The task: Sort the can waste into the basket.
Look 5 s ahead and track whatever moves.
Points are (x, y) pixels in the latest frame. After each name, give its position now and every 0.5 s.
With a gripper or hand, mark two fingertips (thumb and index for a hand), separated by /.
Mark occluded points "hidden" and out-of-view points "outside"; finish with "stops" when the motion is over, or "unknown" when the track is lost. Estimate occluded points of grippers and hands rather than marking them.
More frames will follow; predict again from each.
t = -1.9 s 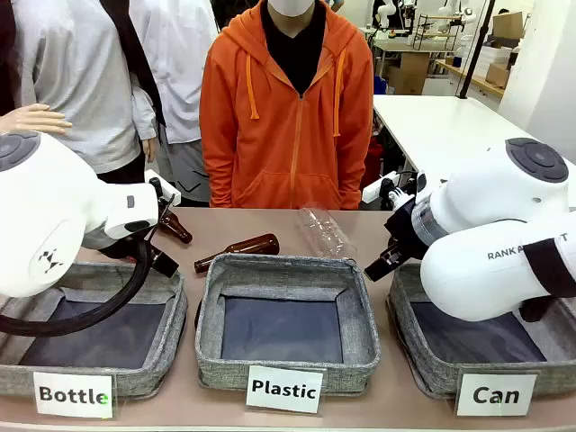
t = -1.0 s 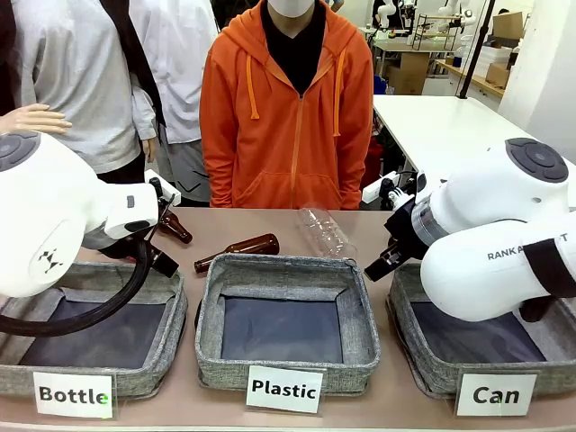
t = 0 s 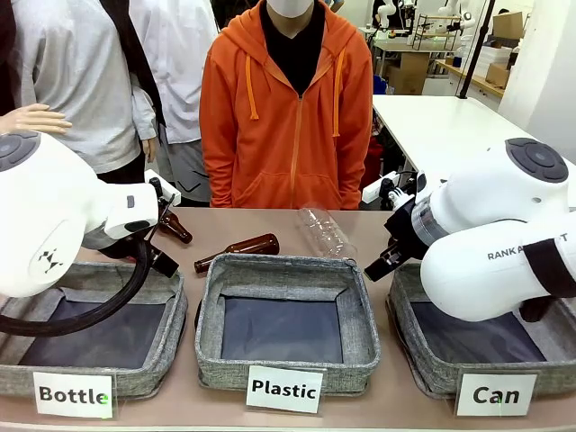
brown glass bottle: (239, 252) (239, 252) (239, 252) (239, 252) (239, 252) (239, 252) (239, 252) (239, 252) (239, 252) (239, 248) (216, 225)
hand on the left: outside outside outside outside outside outside (233, 207)/(228, 218) (250, 186)/(247, 197) (256, 228)/(261, 242) (256, 233)/(264, 251) (234, 208)/(244, 231)
robot's left gripper: (172, 275)/(140, 254) (172, 275)/(140, 254) (172, 275)/(140, 254) (204, 265)/(174, 250) (3, 155)/(10, 182) outside outside outside outside (1, 191)/outside (101, 235)/(63, 240)
robot's right gripper: (397, 254)/(368, 276) (397, 254)/(368, 276) (397, 254)/(368, 276) (390, 242)/(356, 249) (542, 160)/(531, 119) outside outside outside stops

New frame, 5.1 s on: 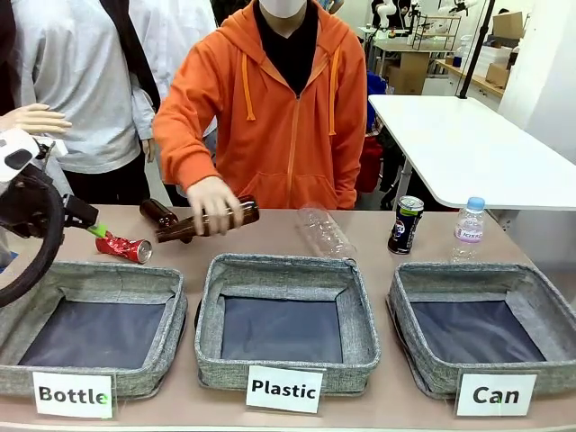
brown glass bottle: (211, 220) (145, 283) (123, 319) (118, 331) stops
hand on the left: (229, 202)/(239, 226) (170, 268)/(155, 300) (150, 304)/(130, 338) (190, 255)/(175, 278) (248, 175)/(241, 183) outside outside outside outside (239, 198)/(229, 204) (204, 209)/(188, 215)
robot's left gripper: (100, 234)/(62, 239) (90, 233)/(52, 236) outside outside outside (99, 254)/(71, 241) (110, 244)/(80, 232) (107, 241)/(99, 225) (71, 245)/(99, 221) (72, 244)/(103, 219) (85, 250)/(117, 226)

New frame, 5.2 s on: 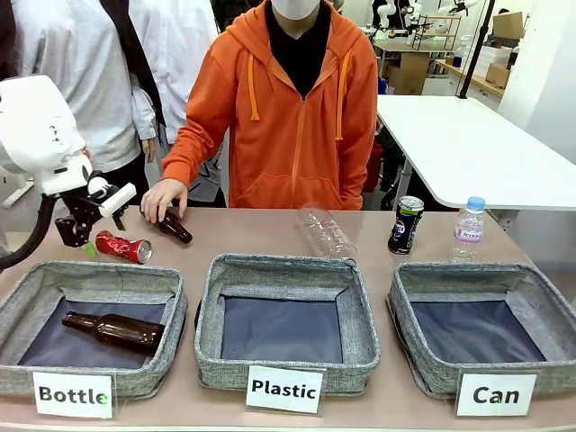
brown glass bottle: (116, 331) (116, 331) (116, 331) (113, 335) (105, 344) (99, 349) stops
brown glass bottle: (166, 220) (176, 208) (150, 218) (127, 266) (122, 303) (116, 307) (113, 310) stops
hand on the left: (181, 217)/(160, 221) (189, 208)/(168, 219) (165, 213)/(146, 231) (142, 255)/(129, 280) (137, 290)/(126, 319) (166, 251)/(154, 270) (216, 186)/(206, 193) outside outside outside outside
robot's left gripper: (92, 256)/(123, 233) (80, 247)/(109, 224) outside outside outside outside outside (49, 230)/(86, 205) (99, 247)/(127, 231) (106, 262)/(132, 246) (120, 256)/(125, 253)

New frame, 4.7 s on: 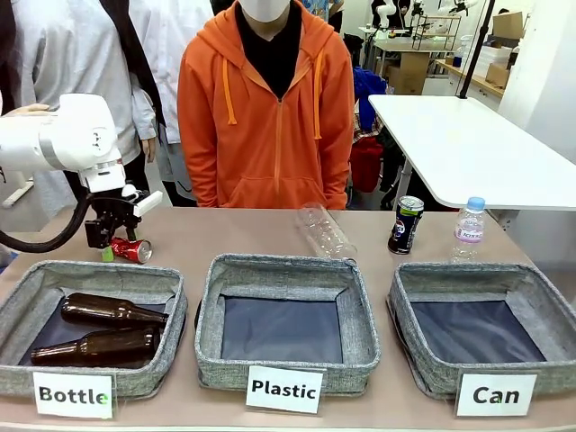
crushed red can: (123, 247) (124, 246) (105, 238) (74, 226) (110, 239) (147, 253) (94, 256) (39, 256) (95, 249) (266, 227) (378, 262)
small water bottle with blue cap: (468, 232) (468, 232) (468, 232) (468, 232) (430, 215) (393, 198) (333, 259) (283, 325) (287, 331) (292, 334) (299, 338)
hand on the right: outside (315, 181)/(318, 198) (371, 191)/(387, 202) (465, 207)/(503, 208) (426, 187)/(454, 186) (386, 167)/(404, 165) (338, 223)/(348, 228) (299, 262)/(303, 273) (302, 175)/(303, 183) outside outside
robot's left gripper: (113, 261)/(131, 249) (115, 258)/(128, 249) (111, 244)/(122, 235) (63, 244)/(84, 232) (56, 272)/(80, 257) (116, 274)/(137, 260) (151, 242)/(167, 227) (24, 283)/(44, 260) (75, 276)/(92, 254) (246, 241)/(259, 227) (375, 277)/(387, 266)

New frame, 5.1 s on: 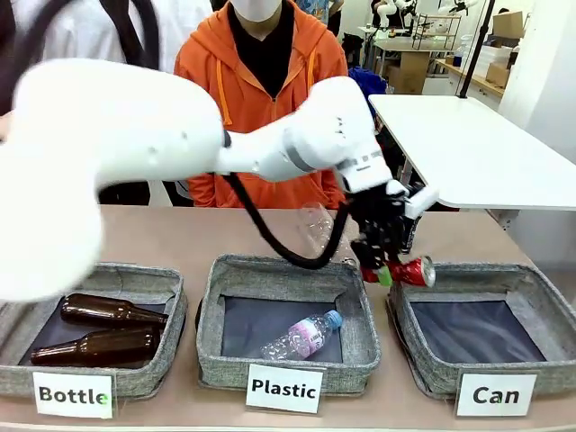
crushed red can: (398, 272) (434, 279) (486, 251) (489, 282) (481, 329) (481, 338) stops
large clear plastic bottle: (327, 235) (327, 235) (327, 235) (327, 235) (327, 235) (327, 235) (327, 235) (328, 236) (318, 225) (305, 212) (293, 260)
hand on the left: outside outside outside outside outside (253, 205)/(241, 207) (302, 199)/(292, 210) (331, 210)/(324, 224) (318, 201)/(312, 213) (298, 185)/(292, 195) (279, 233)/(272, 252)
robot's left gripper: (387, 286)/(399, 277) (420, 298)/(437, 292) (478, 272)/(485, 260) (501, 296)/(505, 269) (494, 300)/(500, 271) (480, 275)/(484, 249) (433, 174)/(425, 169) (293, 98)/(279, 109) outside/(8, 167) outside outside
robot's right gripper: outside outside outside outside outside outside outside (557, 222)/(532, 188) (544, 198)/(550, 140) outside (566, 192)/outside

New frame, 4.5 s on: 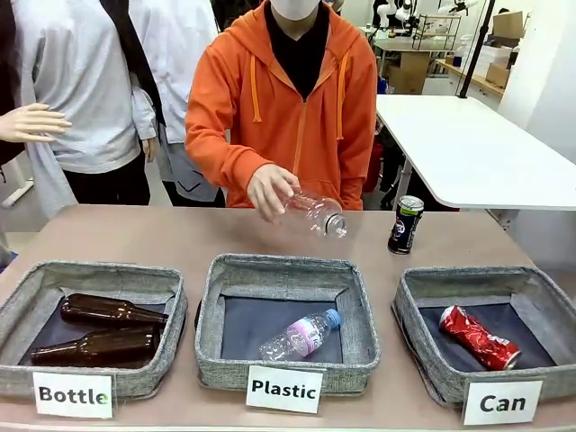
small water bottle with blue cap: (299, 337) (308, 335) (317, 332) stops
large clear plastic bottle: (305, 212) (293, 260) (282, 309) stops
hand on the left: (298, 185)/(292, 195) (279, 233)/(272, 252) (261, 281)/(252, 309) outside outside outside outside outside outside outside outside
robot's right gripper: outside (566, 192)/outside (562, 200)/(566, 147) (526, 232)/(506, 220) (520, 232)/(500, 221) (491, 226)/(482, 234) (451, 228)/(459, 250) (421, 220)/(427, 239) (408, 221)/(415, 238) (395, 224)/(402, 239) (391, 229)/(395, 236)

